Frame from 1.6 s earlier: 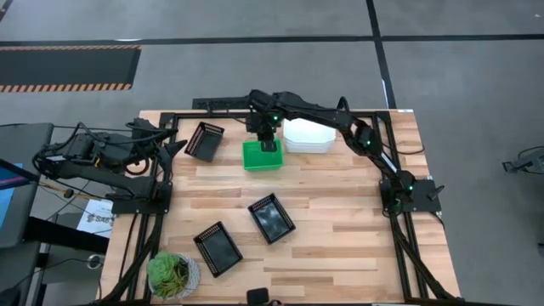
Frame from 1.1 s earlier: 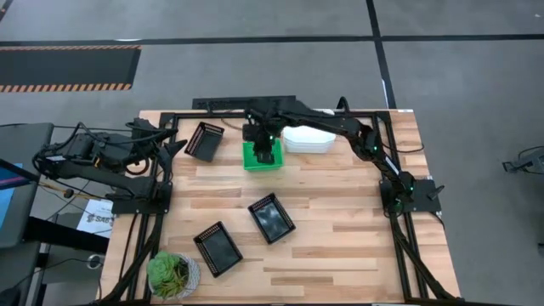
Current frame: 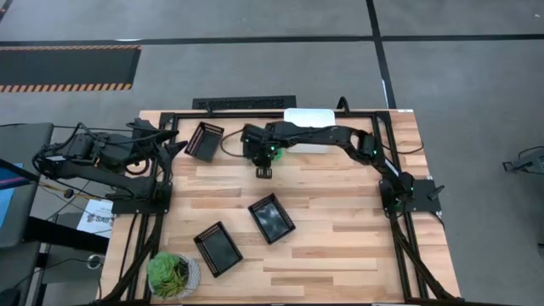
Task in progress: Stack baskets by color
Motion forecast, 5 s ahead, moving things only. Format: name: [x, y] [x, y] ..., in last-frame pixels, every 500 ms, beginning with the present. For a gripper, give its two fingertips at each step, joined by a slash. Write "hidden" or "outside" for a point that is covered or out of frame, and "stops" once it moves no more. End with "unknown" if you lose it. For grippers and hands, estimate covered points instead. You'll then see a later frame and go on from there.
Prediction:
green plastic basket stack: [264, 145] [264, 140] [264, 135] stops
black plastic basket: [205, 141] [205, 141] [205, 141] [205, 141] [205, 141] [205, 142] [220, 154] [233, 164] [238, 166] stops
robot's left gripper: [179, 133]/[188, 142] [181, 133]/[189, 142] [199, 140]/[210, 149] [201, 132]/[214, 139] [206, 126]/[217, 133] [210, 139]/[221, 146] [232, 161]/[241, 168] [250, 174]/[256, 184] [266, 169]/[271, 180] [260, 164]/[264, 176] [203, 134]/[209, 146]
robot's right gripper: [257, 166]/[257, 160] [255, 149]/[256, 144] [262, 152]/[263, 146] [287, 164]/[289, 157] [304, 171]/[307, 163] [315, 187]/[318, 180] [317, 195]/[320, 188] [314, 191]/[317, 184] [310, 185]/[313, 178] [305, 189]/[310, 184] [281, 203]/[285, 199]

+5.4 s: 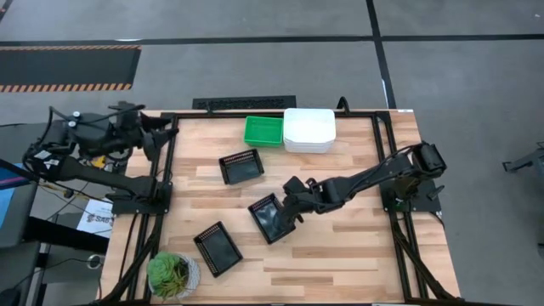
black plastic basket: [241, 167] [241, 167] [241, 167] [241, 167] [241, 167] [245, 169] [250, 174] stops
black plastic basket: [271, 218] [272, 220] [272, 221] [263, 195] [254, 169] [251, 163] [253, 171] stops
robot's left gripper: [173, 121]/[180, 130] [172, 123]/[180, 132] [172, 124]/[180, 132] [172, 124]/[180, 132] [171, 123]/[179, 132] [169, 122]/[178, 131] [169, 122]/[178, 131] [169, 122]/[178, 131] [169, 122]/[178, 131] [175, 136]/[184, 144] [199, 184]/[208, 194]
robot's right gripper: [281, 203]/[286, 198] [278, 205]/[282, 201] [275, 212]/[279, 208] [276, 213]/[276, 212] [251, 162]/[251, 161] [239, 149]/[239, 148] [242, 156]/[242, 156] [247, 162]/[247, 161] [249, 163]/[248, 157] [259, 178]/[258, 170] [300, 206]/[298, 199]

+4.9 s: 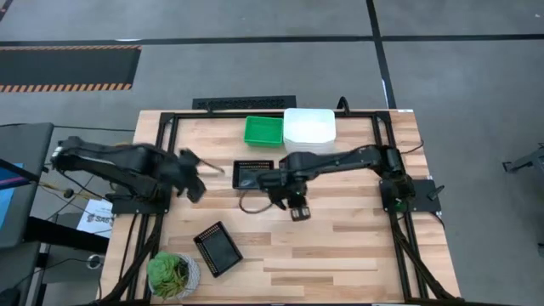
black plastic basket: [218, 249] [218, 249] [229, 243] [244, 232] [256, 215] [257, 215] [257, 215] [257, 215] [259, 220] [258, 206] [253, 173]
robot's left gripper: [194, 174]/[203, 184] [215, 215]/[218, 230] [218, 237]/[214, 251] [246, 224]/[241, 238] [266, 208]/[263, 221] [254, 219]/[247, 234] [216, 175]/[215, 194] [199, 155]/[200, 173] [200, 157]/[202, 175] [199, 156]/[202, 173] [196, 153]/[200, 170]
robot's right gripper: [294, 204]/[293, 197] [309, 212]/[308, 205] [314, 215]/[313, 206] [316, 222]/[314, 213] [310, 212]/[310, 204] [307, 189]/[311, 183] [274, 200]/[277, 194] [265, 209]/[272, 199] [266, 210]/[268, 206] [259, 205]/[259, 205] [257, 157]/[257, 156]

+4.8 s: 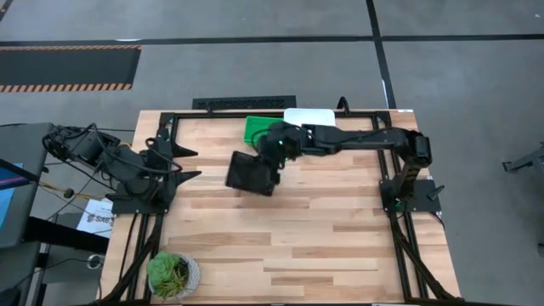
black plastic basket: [253, 175] [256, 175] [258, 176] [262, 176] [273, 179] stops
black plastic basket: [253, 174] [256, 175] [258, 175] [262, 175] [273, 178] stops
black plastic basket: [252, 173] [256, 172] [260, 171] [265, 171] [275, 176] stops
robot's left gripper: [197, 154]/[200, 171] [195, 149]/[200, 166] [195, 148]/[200, 165] [195, 148]/[200, 165] [195, 148]/[200, 165] [194, 148]/[199, 165] [194, 147]/[200, 163] [192, 140]/[199, 156] [190, 146]/[191, 161] [192, 164]/[190, 177] [205, 172]/[206, 185]
robot's right gripper: [254, 163]/[254, 162] [258, 157]/[258, 156] [260, 158]/[260, 157] [263, 160]/[263, 159] [273, 168]/[273, 166] [277, 166]/[277, 162] [271, 159]/[271, 155] [307, 139]/[307, 133] [346, 163]/[344, 157] [350, 168]/[349, 163] [341, 172]/[341, 168]

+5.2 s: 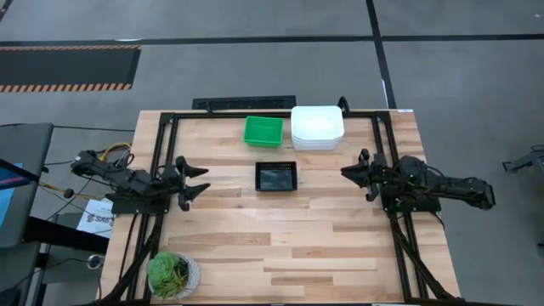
robot's left gripper: [208, 171]/[209, 184] [210, 195]/[205, 209] stops

